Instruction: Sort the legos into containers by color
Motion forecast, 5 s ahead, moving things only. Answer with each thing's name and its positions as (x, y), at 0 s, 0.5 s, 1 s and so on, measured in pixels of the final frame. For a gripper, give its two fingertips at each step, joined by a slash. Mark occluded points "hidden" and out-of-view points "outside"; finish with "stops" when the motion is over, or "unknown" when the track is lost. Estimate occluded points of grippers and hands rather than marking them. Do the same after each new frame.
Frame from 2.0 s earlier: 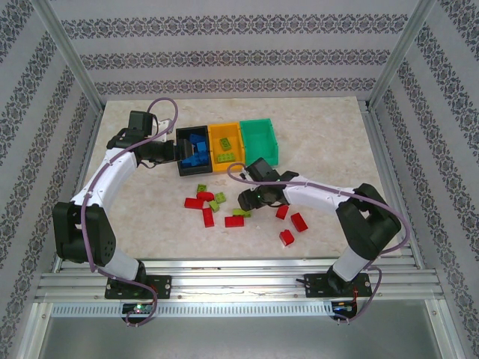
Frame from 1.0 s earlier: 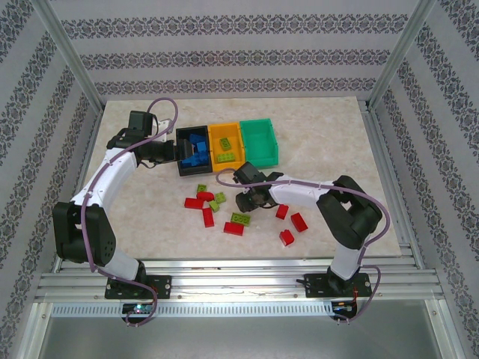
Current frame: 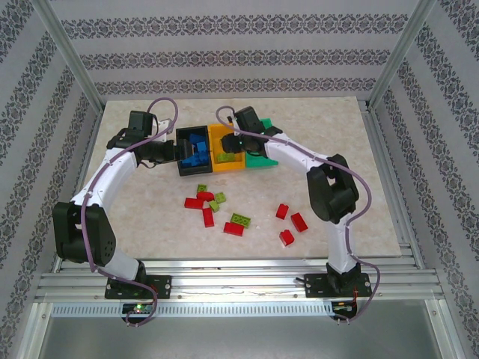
small lime green brick: (220, 197) (220, 197) hidden hidden hidden hidden hidden hidden (218, 142) stops
robot's right gripper: (226, 144)/(236, 143) (221, 170)/(230, 167) (216, 198)/(226, 193) (220, 196)/(230, 191) (223, 195)/(235, 190) (226, 196)/(236, 192) (226, 193)/(232, 190) (225, 157)/(232, 156) (224, 142)/(234, 140) (238, 169)/(248, 166) (247, 187)/(256, 183)

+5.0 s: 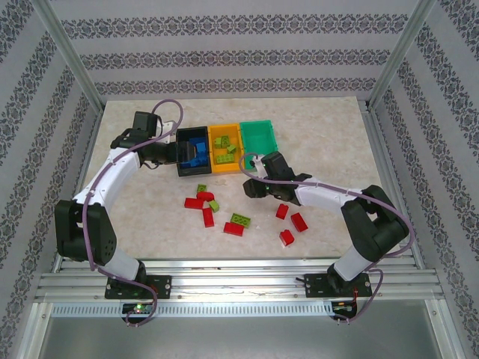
robot's left gripper: (174, 156)/(192, 154) (191, 161)/(209, 166) (210, 190)/(224, 199) (214, 200)/(226, 211) (209, 200)/(221, 211) (209, 201)/(220, 211) (210, 203)/(219, 212) (212, 204)/(217, 209) (212, 189)/(217, 194) (217, 146)/(223, 150) (208, 139)/(224, 147)
robot's right gripper: (246, 187)/(256, 183) (246, 182)/(256, 179) (260, 177)/(271, 177) (261, 177)/(271, 176) (260, 177)/(270, 176) (260, 177)/(270, 176) (260, 177)/(270, 177) (260, 177)/(270, 176) (261, 176)/(271, 176) (265, 175)/(275, 176) (266, 175)/(276, 175)

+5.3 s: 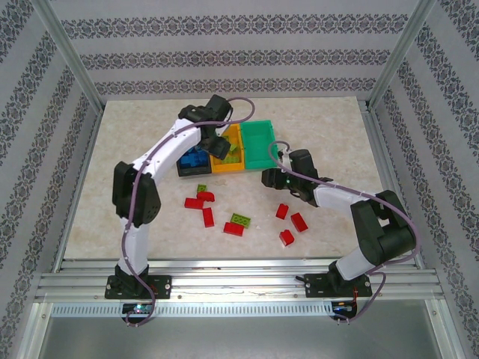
long lime green brick: (240, 220) (240, 220) (239, 220) (239, 221) (242, 209) (239, 174) (229, 143) stops
robot's left gripper: (202, 145)/(219, 153) (192, 151)/(210, 157) (195, 151)/(212, 157) (195, 152)/(212, 157) (195, 151)/(212, 157) (188, 149)/(206, 153) (184, 147)/(201, 151) (184, 149)/(201, 153) (194, 161)/(210, 166) (200, 177)/(215, 185) (195, 180)/(208, 186)
robot's right gripper: (263, 175)/(273, 176) (241, 193)/(250, 189) (239, 220)/(249, 214) (237, 223)/(247, 217) (241, 215)/(244, 214) (241, 174)/(244, 173) (228, 135)/(236, 135) (237, 155)/(245, 154) (248, 185)/(256, 183) stops

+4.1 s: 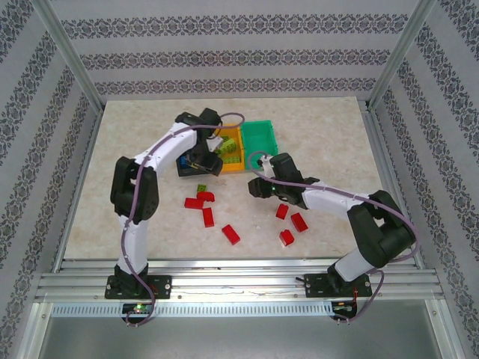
small lime green brick: (201, 188) (201, 188) (201, 188) (201, 188) (201, 188) (202, 181) hidden hidden hidden hidden (230, 149)
robot's left gripper: (198, 167)/(213, 173) (199, 181)/(214, 188) (194, 180)/(208, 186) (197, 185)/(210, 190) (197, 188)/(208, 192) (199, 184)/(207, 187) (203, 169)/(211, 171) (214, 158)/(221, 159) (221, 147)/(232, 149) (214, 148)/(227, 150) (207, 150)/(220, 153)

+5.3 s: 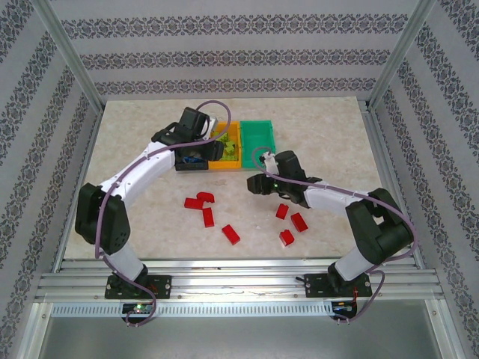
long red brick: (231, 234) (231, 234) (231, 234) (229, 234) (229, 231) (240, 196) (251, 159) (253, 146) stops
robot's right gripper: (247, 183)/(255, 181) (231, 218)/(240, 213) (228, 232)/(237, 224) (223, 238)/(233, 229) (227, 235)/(232, 231) (234, 204)/(240, 201) (252, 143)/(260, 142) (254, 146)/(265, 146) (269, 185)/(281, 184) (278, 205)/(292, 205) (273, 211)/(287, 210)

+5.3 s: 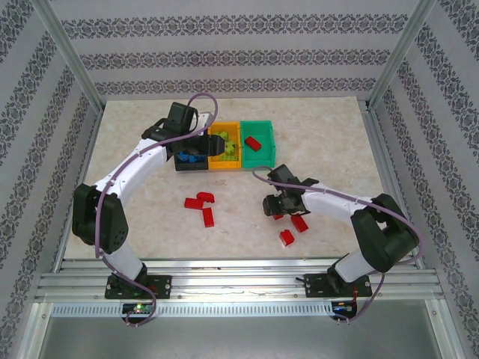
small red brick: (277, 212) (269, 191) (258, 145) (251, 149) stops
long red brick: (299, 223) (299, 223) (299, 223) (299, 223) (299, 223) (300, 226) (301, 230) (302, 239) (299, 228) (292, 210) (269, 163)
robot's right gripper: (268, 209)/(280, 207) (265, 199)/(272, 198) (255, 139)/(263, 138) (255, 142)/(266, 141) (272, 183)/(283, 182) (284, 209)/(297, 210) (293, 215)/(306, 218) (296, 228)/(308, 230) (297, 227)/(303, 228) (289, 199)/(296, 200) (263, 152)/(271, 152)

